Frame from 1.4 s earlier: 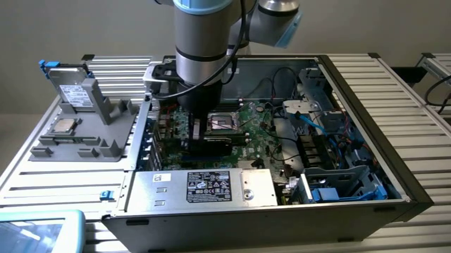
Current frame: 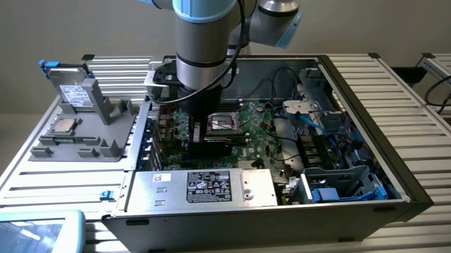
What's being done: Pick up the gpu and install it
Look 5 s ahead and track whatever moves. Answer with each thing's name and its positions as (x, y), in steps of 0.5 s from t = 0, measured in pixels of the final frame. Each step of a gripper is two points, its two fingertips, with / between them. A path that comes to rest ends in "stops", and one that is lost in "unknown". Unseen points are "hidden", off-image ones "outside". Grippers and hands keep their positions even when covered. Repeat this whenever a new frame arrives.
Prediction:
gripper: (197, 143)/(197, 150) (197, 144)/(197, 150) (197, 144)/(197, 150) (197, 144)/(197, 150) (197, 144)/(197, 150) (197, 144)/(197, 150) (198, 142)/(197, 151) (198, 137)/(196, 152) (197, 132)/(196, 148) (197, 132)/(196, 144) (196, 135)/(196, 139)

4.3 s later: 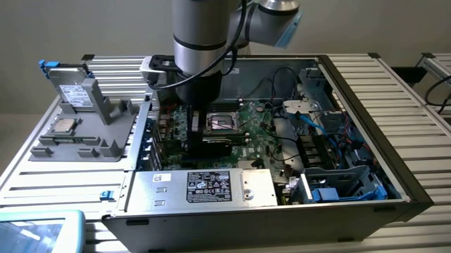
gripper: (197, 131)/(196, 146) (197, 134)/(196, 141) (196, 136)/(196, 137) (196, 136)/(196, 137) (196, 136)/(196, 137) (196, 136)/(196, 137) (194, 135)/(194, 136) (189, 134)/(189, 135) (188, 135)/(188, 135) stops

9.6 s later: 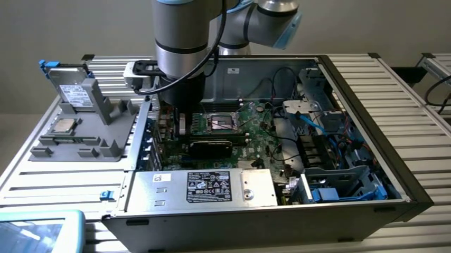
gripper: (184, 141)/(184, 142) (184, 140)/(184, 140) (183, 135)/(183, 135) (190, 136)/(190, 137) (201, 137)/(201, 137) (212, 136)/(212, 137) (223, 136)/(223, 137) (223, 132)/(223, 133) (222, 133)/(222, 134) (222, 137)/(222, 137) (222, 139)/(222, 140)

